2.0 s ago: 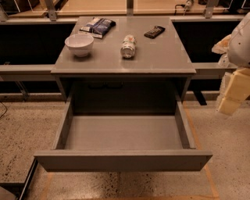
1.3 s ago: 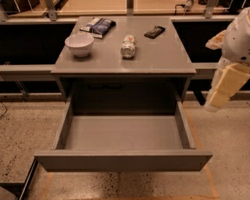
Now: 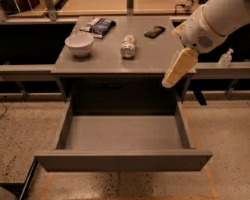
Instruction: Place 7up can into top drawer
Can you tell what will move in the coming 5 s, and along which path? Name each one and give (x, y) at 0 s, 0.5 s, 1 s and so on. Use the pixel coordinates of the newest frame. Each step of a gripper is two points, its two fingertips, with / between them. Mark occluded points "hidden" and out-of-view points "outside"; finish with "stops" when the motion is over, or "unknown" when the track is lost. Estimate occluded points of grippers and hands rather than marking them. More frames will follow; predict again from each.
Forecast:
white and green 7up can: (129, 46) (129, 46) (129, 46) (129, 46) (129, 46) (129, 46) (129, 46) (129, 46) (126, 45) (123, 42) (120, 39)
robot gripper: (166, 84)/(172, 32) (146, 82)/(160, 37) (134, 77)/(153, 37) (128, 70)/(147, 35) (125, 68)/(145, 35) (119, 60)/(143, 31) (116, 53)/(142, 30) (114, 53)/(139, 35) (114, 52)/(136, 37) (115, 50)/(132, 37) (115, 48)/(128, 38)

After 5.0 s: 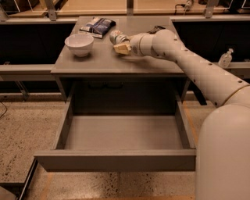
white and green 7up can: (120, 39) (124, 39) (127, 38) (137, 54) (146, 70) (144, 73) (144, 73) (142, 93) (143, 121) (143, 134) (149, 140)
robot gripper: (115, 48)/(128, 38) (120, 48)/(134, 36) (126, 48)/(139, 34) (138, 64)/(149, 48) (150, 80)/(159, 61) (148, 83)/(157, 64) (148, 83)/(158, 64) (146, 102)/(156, 84) (146, 130)/(156, 114) (146, 142)/(157, 128) (147, 145)/(158, 128)

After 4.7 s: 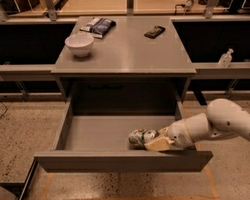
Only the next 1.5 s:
white and green 7up can: (144, 139) (152, 140) (161, 141) (166, 142)
robot gripper: (146, 146)/(157, 133) (147, 145)/(158, 126) (148, 143)/(159, 119) (148, 143)/(159, 114)

